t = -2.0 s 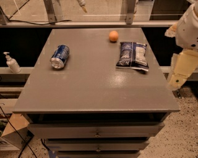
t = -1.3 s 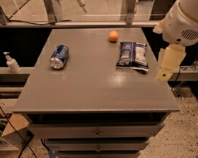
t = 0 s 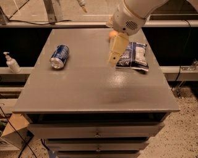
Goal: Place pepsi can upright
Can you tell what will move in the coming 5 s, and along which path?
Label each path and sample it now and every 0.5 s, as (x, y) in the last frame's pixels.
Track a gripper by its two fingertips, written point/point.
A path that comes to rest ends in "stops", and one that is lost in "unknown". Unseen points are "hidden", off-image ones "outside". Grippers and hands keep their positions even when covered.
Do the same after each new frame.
robot gripper with yellow fingers: (110, 65)/(107, 25) (108, 62)/(106, 23) (96, 54)/(103, 18) (86, 46)/(101, 15) (80, 45)/(96, 17) (69, 43)/(87, 18) (60, 40)/(78, 19) (60, 42)/(80, 22) (56, 44)/(78, 25) (51, 46)/(74, 29) (46, 49)/(70, 33)

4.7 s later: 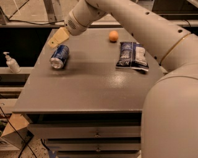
blue pepsi can: (60, 56) (60, 56) (60, 56) (60, 56) (60, 56) (60, 56) (59, 57) (57, 59) (54, 60) (54, 61) (56, 60)
robot gripper with yellow fingers: (49, 47)/(73, 30) (45, 50)/(70, 34) (43, 52)/(67, 38) (43, 54)/(67, 42) (45, 56)/(68, 48) (45, 57)/(70, 50) (46, 57)/(67, 51) (47, 56)/(63, 51) (45, 56)/(58, 52) (43, 56)/(57, 52) (44, 54)/(57, 49)

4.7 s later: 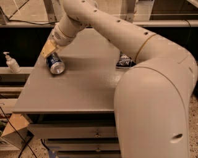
blue pepsi can: (54, 61) (56, 59) (59, 57) (62, 53) (68, 47) (69, 46) (69, 46) (69, 47) (71, 48) (74, 49) (77, 50)
robot gripper with yellow fingers: (43, 56)/(56, 52) (45, 53)/(57, 47) (48, 49)/(58, 41) (52, 45)/(60, 35) (58, 39)/(64, 28) (59, 40)/(65, 28) (60, 41)/(64, 28) (61, 43)/(64, 29) (64, 45)/(67, 31) (68, 47)/(72, 32) (71, 46)/(77, 30)

